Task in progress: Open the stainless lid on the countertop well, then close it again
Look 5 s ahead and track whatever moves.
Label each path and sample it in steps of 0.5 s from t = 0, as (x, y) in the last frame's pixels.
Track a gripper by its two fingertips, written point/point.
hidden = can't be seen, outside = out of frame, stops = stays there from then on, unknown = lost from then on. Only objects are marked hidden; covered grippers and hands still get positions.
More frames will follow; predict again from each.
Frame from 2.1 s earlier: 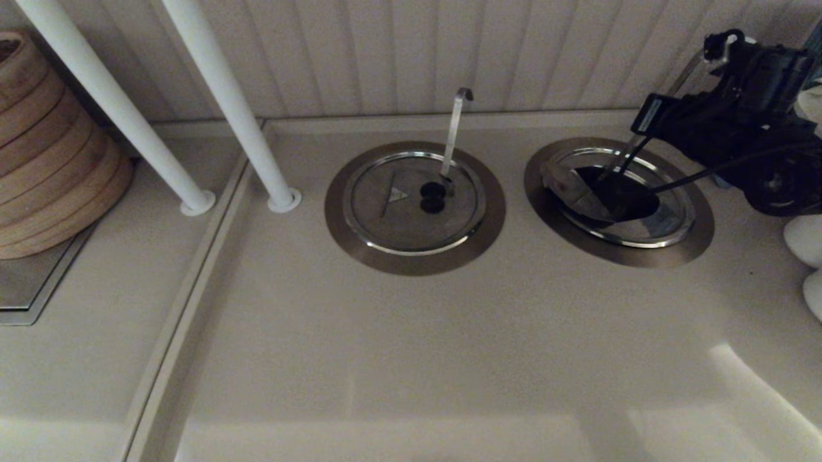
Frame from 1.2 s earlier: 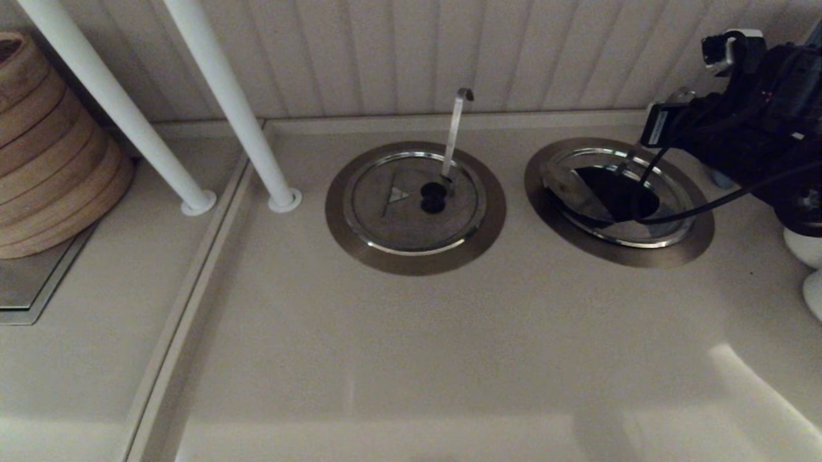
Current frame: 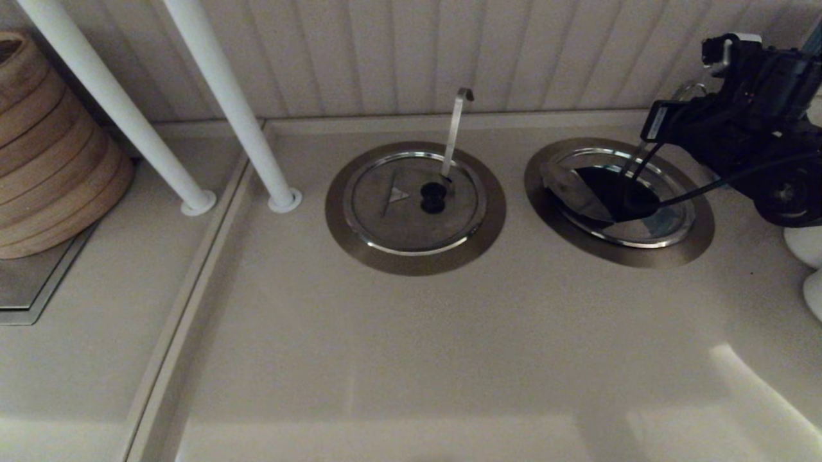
steel ladle with hooked handle: (652, 139) (636, 141) (645, 145) (662, 150) (656, 151) (641, 132) (637, 137) (634, 143) (631, 149) stops
robot's right gripper: (662, 105)/(663, 105) (643, 112)/(644, 112) (667, 102)/(668, 102) (691, 107)/(692, 107) (692, 93)/(693, 93) (672, 89)/(673, 89) (678, 84)/(680, 85) (670, 104)/(671, 104) (666, 120)/(670, 120) (642, 123)/(680, 128) (633, 122)/(675, 131)

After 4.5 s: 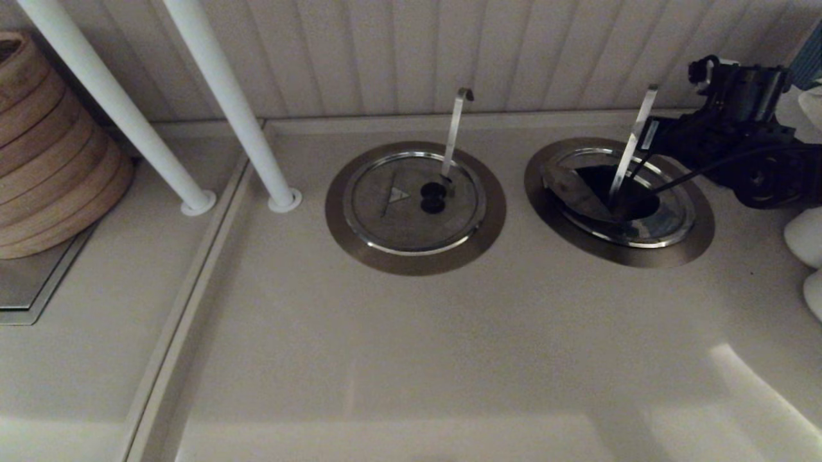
steel ladle with hooked handle: (631, 149) (631, 149) (631, 149) (632, 149) (638, 148) (640, 143) (642, 139) (644, 134) (646, 140) (650, 147) (651, 146)
robot's right gripper: (640, 124)/(679, 129) (633, 123)/(674, 132) (621, 137)/(659, 148) (620, 138)/(648, 146) (633, 139)/(634, 140) (641, 129)/(642, 129) (654, 100)/(655, 100) (660, 86)/(661, 86) (668, 106)/(669, 106) (663, 115)/(664, 115) (657, 121)/(658, 122)

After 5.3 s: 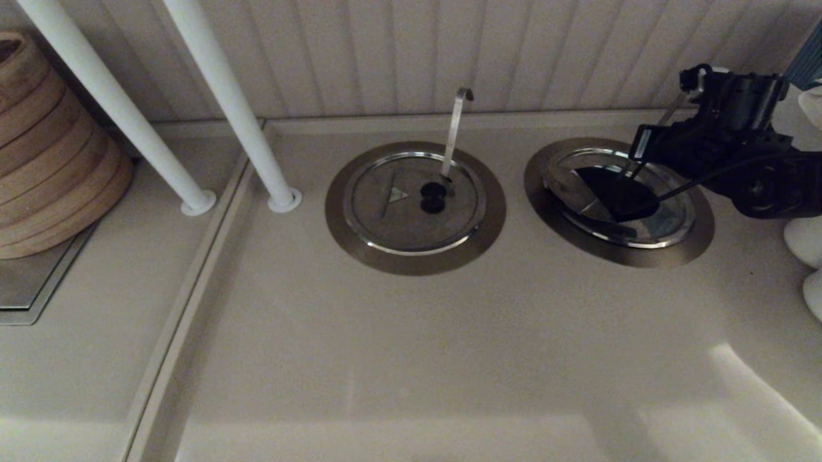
steel ladle with hooked handle: (650, 145) (649, 147) (638, 151) stops
robot's right gripper: (647, 135)/(648, 135) (647, 140)/(648, 140) (640, 141)/(641, 141) (637, 143)/(638, 143) (633, 144)/(642, 145) (623, 133)/(659, 140) (617, 129)/(655, 138) (613, 131)/(652, 140) (619, 133)/(646, 139) (630, 135)/(635, 136) (634, 133)/(636, 133)

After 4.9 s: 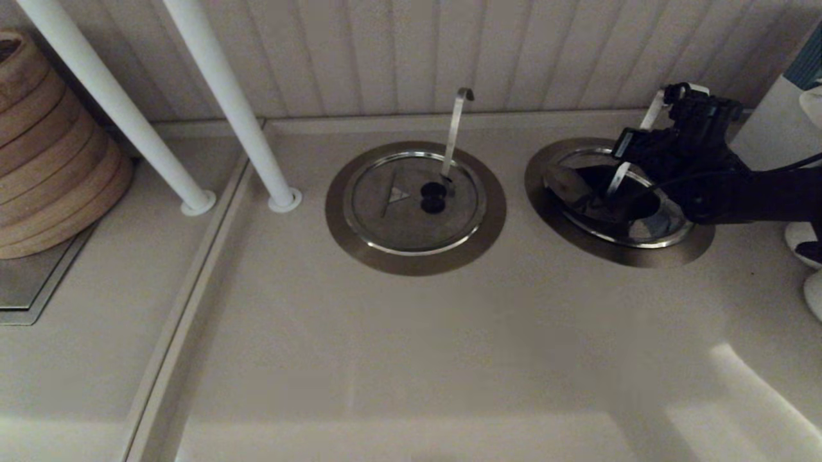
steel ladle with hooked handle: (633, 150) (630, 148) (631, 149) (633, 151) (635, 153) (635, 153) (635, 153) (636, 150) (638, 146) (642, 140) (646, 133)
robot's right gripper: (632, 133)/(637, 135) (637, 124)/(638, 124) (642, 120)/(643, 120) (636, 119)/(658, 124) (634, 120)/(677, 129) (627, 131)/(667, 141) (620, 127)/(656, 139) (612, 134)/(647, 146) (631, 136)/(633, 137) (636, 130)/(637, 131) (629, 125)/(631, 126)

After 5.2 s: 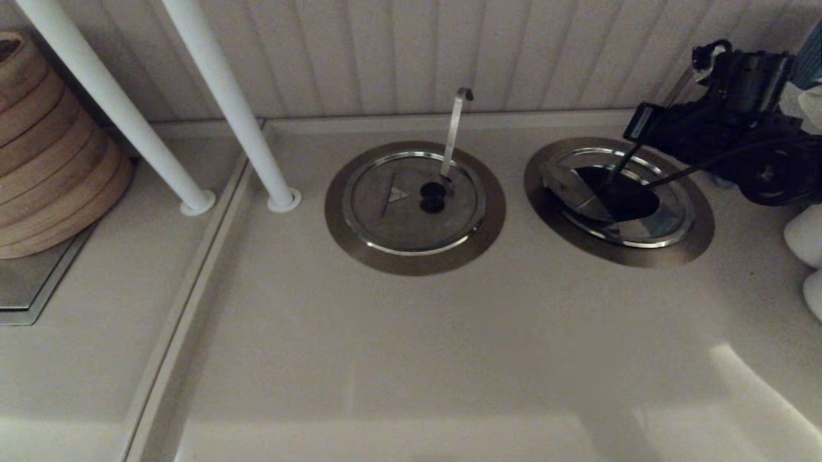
steel ladle with hooked handle: (647, 131) (651, 133) (654, 135) (657, 137) (655, 136) (653, 135) (658, 136) (668, 144) (659, 133) (661, 135) (669, 141)
robot's right gripper: (633, 118)/(634, 118) (642, 100)/(644, 101) (638, 115)/(640, 115) (648, 131)/(649, 131) (655, 125)/(656, 125) (646, 119)/(647, 119) (645, 122)/(646, 122) (662, 134)/(663, 134) (652, 116)/(653, 116) (653, 121)/(654, 121) (666, 126)/(667, 126)

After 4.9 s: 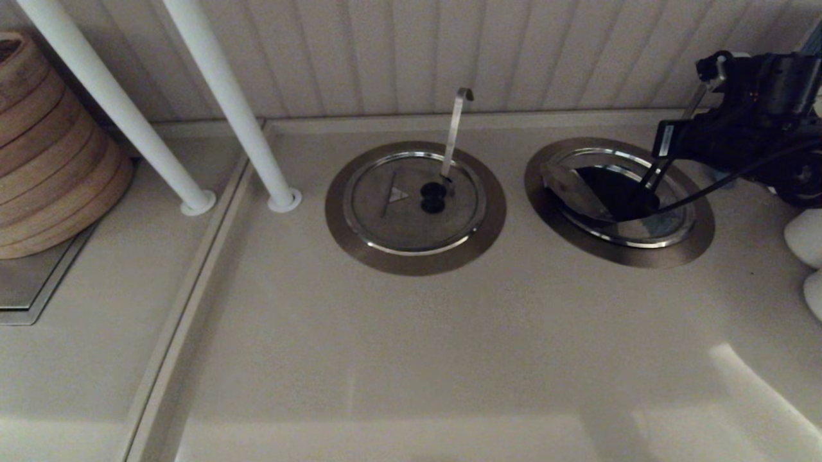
steel ladle with hooked handle: (670, 142) (664, 139) (665, 151) (667, 158) stops
robot's right gripper: (667, 128)/(668, 128) (660, 122)/(661, 123) (647, 130)/(668, 132) (643, 125)/(690, 130) (633, 124)/(689, 129) (625, 114)/(684, 121) (614, 114)/(672, 121) (609, 108)/(667, 118) (614, 100)/(672, 112) (610, 120)/(669, 130) (598, 139)/(656, 145)

